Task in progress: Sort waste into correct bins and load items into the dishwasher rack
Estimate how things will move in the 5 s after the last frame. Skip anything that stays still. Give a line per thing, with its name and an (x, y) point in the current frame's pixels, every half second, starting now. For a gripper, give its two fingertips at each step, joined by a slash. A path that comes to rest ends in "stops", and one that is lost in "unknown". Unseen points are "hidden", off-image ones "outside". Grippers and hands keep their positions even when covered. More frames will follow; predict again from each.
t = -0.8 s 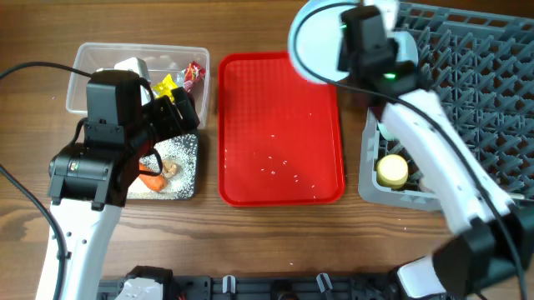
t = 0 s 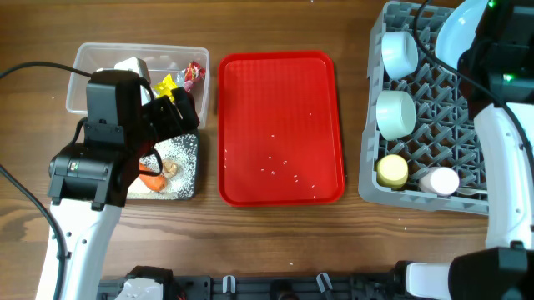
light blue plate: (466, 35) (455, 44) (444, 56) (428, 58) stops
robot's left gripper: (146, 113)/(191, 98) (146, 113)/(191, 98) (146, 113)/(191, 98) (146, 113)/(191, 98) (146, 113)/(191, 98) (146, 113)/(191, 98) (146, 113)/(191, 98) (146, 113)/(191, 98) (146, 113)/(191, 98) (147, 117)/(191, 102) (147, 146)/(184, 138)
robot's right gripper: (529, 30)/(529, 30) (512, 22)/(513, 22) (494, 30)/(508, 25) (466, 31)/(518, 21) (345, 49)/(394, 36) (310, 78)/(352, 66) (316, 77)/(360, 65) (372, 145)/(416, 144) (370, 155)/(412, 152) stops

